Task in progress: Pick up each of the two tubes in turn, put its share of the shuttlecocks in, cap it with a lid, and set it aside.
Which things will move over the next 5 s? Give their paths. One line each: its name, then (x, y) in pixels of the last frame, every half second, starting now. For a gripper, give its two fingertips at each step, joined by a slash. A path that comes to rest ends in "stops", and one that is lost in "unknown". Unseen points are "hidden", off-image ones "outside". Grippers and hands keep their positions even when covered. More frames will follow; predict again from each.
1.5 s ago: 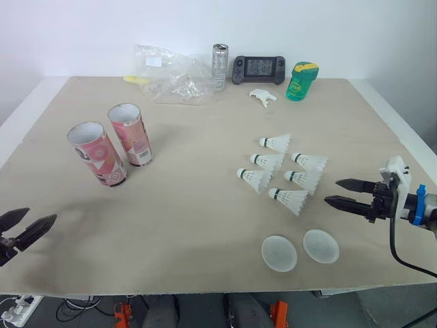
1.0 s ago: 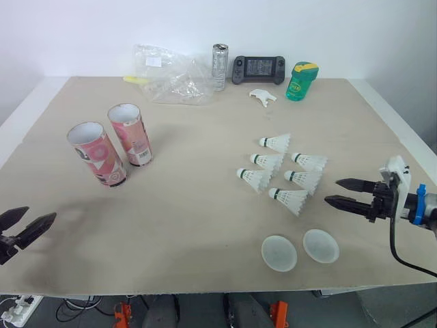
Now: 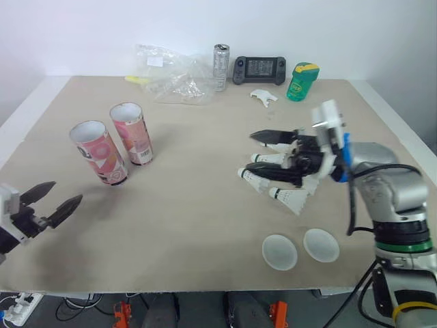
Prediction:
pink shuttlecock tube: (99, 155) (105, 151) (110, 147) (115, 144) (123, 156) (138, 188) (143, 202) (144, 204) (146, 203) stops
pink shuttlecock tube: (131, 135) (134, 134) (136, 133) (139, 131) (142, 131) (145, 132) (143, 135) (142, 136) (143, 136) stops
white shuttlecock: (290, 200) (290, 200) (290, 200) (290, 200) (291, 200) (293, 200) (291, 200) (291, 201) (256, 195) (211, 187) (167, 179)
white shuttlecock: (255, 179) (255, 179) (255, 179) (255, 179) (256, 179) (258, 180) (257, 181) (257, 181) (258, 182) (261, 182) (263, 183)
round translucent white lid: (279, 254) (279, 254) (279, 254) (279, 254) (280, 254) (282, 254) (280, 254) (281, 257) (282, 259) (284, 260) (285, 262)
left gripper: (56, 182)/(83, 195) (78, 173)/(104, 185) (100, 164)/(125, 175) (114, 158)/(139, 169) (120, 166)/(139, 180) (131, 187)/(138, 212) (135, 195)/(136, 224) (136, 198)/(135, 227) (137, 199)/(137, 227) (138, 199)/(139, 227) (139, 200)/(141, 226)
right gripper: (249, 136)/(245, 167) (237, 144)/(232, 177) (225, 151)/(219, 187) (218, 156)/(212, 194) (239, 163)/(233, 199) (294, 180)/(285, 210) (306, 199)/(293, 218) (299, 202)/(286, 212) (264, 195)/(253, 205) (221, 186)/(214, 199) (179, 178)/(175, 193)

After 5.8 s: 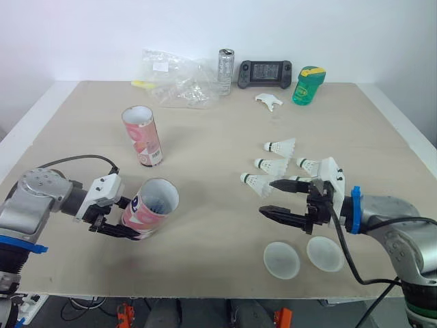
white shuttlecock: (258, 183) (258, 183) (239, 184) (200, 186) (166, 200) (155, 209) (154, 210) (154, 210) (154, 210) hidden hidden
white shuttlecock: (309, 184) (310, 184) (310, 184) (310, 186) (310, 187) (310, 187) (310, 185) (311, 182) (311, 179) (271, 184) (204, 194)
right gripper: (269, 184)/(259, 209) (264, 186)/(249, 200) (245, 189)/(238, 195) (212, 187)/(207, 196) (187, 184)/(194, 210) (265, 175)/(265, 201) (322, 172)/(313, 189) (321, 178)/(314, 190) (320, 184)/(315, 190) (280, 187)/(281, 195) (215, 189)/(223, 203)

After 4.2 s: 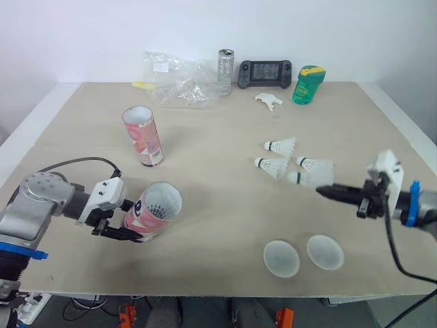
pink shuttlecock tube: (152, 211) (154, 210) (156, 208) (156, 207) (152, 207) (153, 204) (186, 198) (208, 200) stops
white shuttlecock: (311, 178) (244, 188) (177, 198) (163, 199) hidden (156, 193) (188, 188) (209, 191) stops
round translucent white lid: (282, 260) (284, 261) (285, 262) (285, 262) (285, 262) (285, 262) (286, 264) (285, 258) (278, 253) (271, 248) (213, 187)
left gripper: (143, 208)/(143, 237) (145, 207)/(146, 236) (146, 205)/(148, 234) (147, 205)/(148, 234) (145, 206)/(148, 233) (146, 206)/(151, 232) (182, 202)/(190, 226) (203, 203)/(213, 225) stops
right gripper: (320, 187)/(315, 190) (254, 188)/(257, 198) (189, 189)/(199, 207) (168, 191)/(172, 199) (154, 204)/(157, 207) (156, 199)/(160, 202) (262, 196)/(277, 219) (275, 227)/(292, 251) (267, 228)/(277, 244) (258, 230)/(262, 236) (202, 169)/(203, 174)

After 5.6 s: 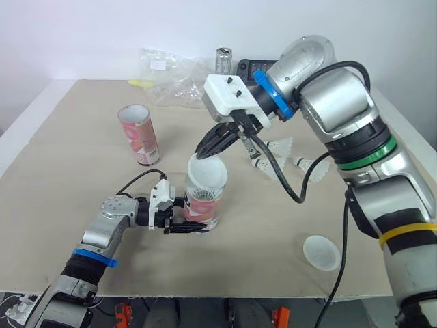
round translucent white lid: (208, 172) (204, 175) (205, 183) (205, 183) (205, 183) (203, 183) (201, 183) (200, 184) (202, 187) (201, 181) (202, 179)
left gripper: (199, 203)/(208, 226) (199, 203)/(208, 226) (199, 203)/(208, 226) (199, 203)/(208, 226) (199, 204)/(207, 226) (198, 205)/(206, 227) (196, 206)/(205, 228) (195, 207)/(204, 228) (196, 208)/(205, 234) (191, 207)/(196, 239) (175, 206)/(184, 241)
right gripper: (195, 153)/(197, 159) (193, 158)/(195, 163) (195, 166)/(197, 171) (195, 168)/(198, 172) (194, 167)/(203, 181) (196, 172)/(202, 181) (197, 178)/(200, 183) (203, 178)/(208, 188) (233, 155)/(245, 191) (238, 186)/(241, 224) (227, 189)/(226, 225)

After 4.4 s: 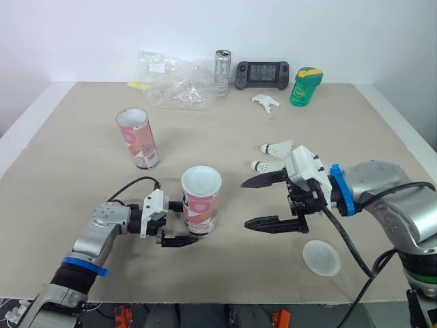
pink shuttlecock tube: (201, 200) (201, 200) (201, 199) (201, 198) (287, 157) (373, 115) (400, 134) (408, 162) (406, 160) (412, 164) (415, 167)
pink shuttlecock tube: (139, 139) (139, 137) (139, 136) (139, 135) (141, 134) (143, 133) (143, 134) (142, 135) (142, 135) (148, 133) (150, 132)
white shuttlecock: (269, 169) (270, 169) (271, 169) (272, 168) (275, 168) (278, 169) (276, 168) (273, 167) (271, 166) (277, 167) (281, 168)
white shuttlecock: hidden hidden hidden (315, 170) (319, 171) (322, 171) (320, 170) (316, 169) (313, 168) (321, 170) (325, 171)
round translucent white lid: (201, 181) (202, 180) (202, 178) (202, 177) (299, 131) (396, 85) (426, 108) (436, 140) (432, 139) hidden hidden
left gripper: (194, 207)/(199, 239) (178, 206)/(186, 241) (162, 205)/(174, 242) (147, 204)/(162, 243) (178, 180)/(191, 213) (208, 155)/(221, 184) (221, 152)/(233, 179) (217, 155)/(230, 181) (168, 165)/(187, 182) (129, 174)/(153, 182) (142, 160)/(164, 170)
right gripper: (240, 186)/(244, 224) (229, 188)/(229, 225) (218, 190)/(214, 225) (207, 193)/(199, 225) (287, 158)/(272, 180) (366, 123)/(345, 135) (387, 143)/(364, 155) (380, 172)/(358, 186) (322, 177)/(308, 195) (264, 172)/(253, 195) (240, 170)/(228, 197)

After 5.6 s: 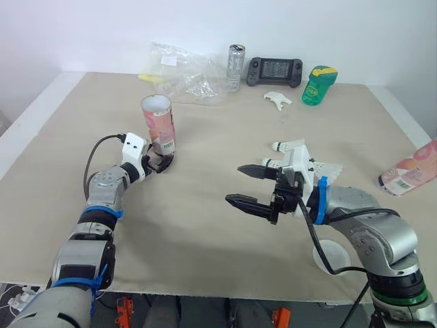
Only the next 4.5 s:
pink shuttlecock tube: (159, 126) (163, 123) (167, 126) (182, 150) (162, 182) (159, 190) (161, 193) (164, 193) (168, 192) (164, 194)
white shuttlecock: (281, 168) (281, 168) (281, 168) (281, 168) (276, 166) (248, 167) (215, 169) (193, 179) (173, 191) (163, 196)
left gripper: (154, 143)/(173, 155) (156, 136)/(179, 141) (161, 136)/(181, 142) (173, 154)/(185, 174) (154, 179)/(157, 206) (152, 186)/(152, 214) (153, 189)/(153, 217) (156, 189)/(155, 217) (160, 189)/(158, 217) (156, 191)/(155, 219)
right gripper: (237, 168)/(225, 198) (240, 168)/(227, 197) (244, 167)/(230, 196) (285, 163)/(266, 185) (283, 171)/(263, 186) (253, 174)/(239, 185) (216, 175)/(210, 183) (231, 158)/(225, 175) (259, 135)/(252, 165) (325, 158)/(306, 174)

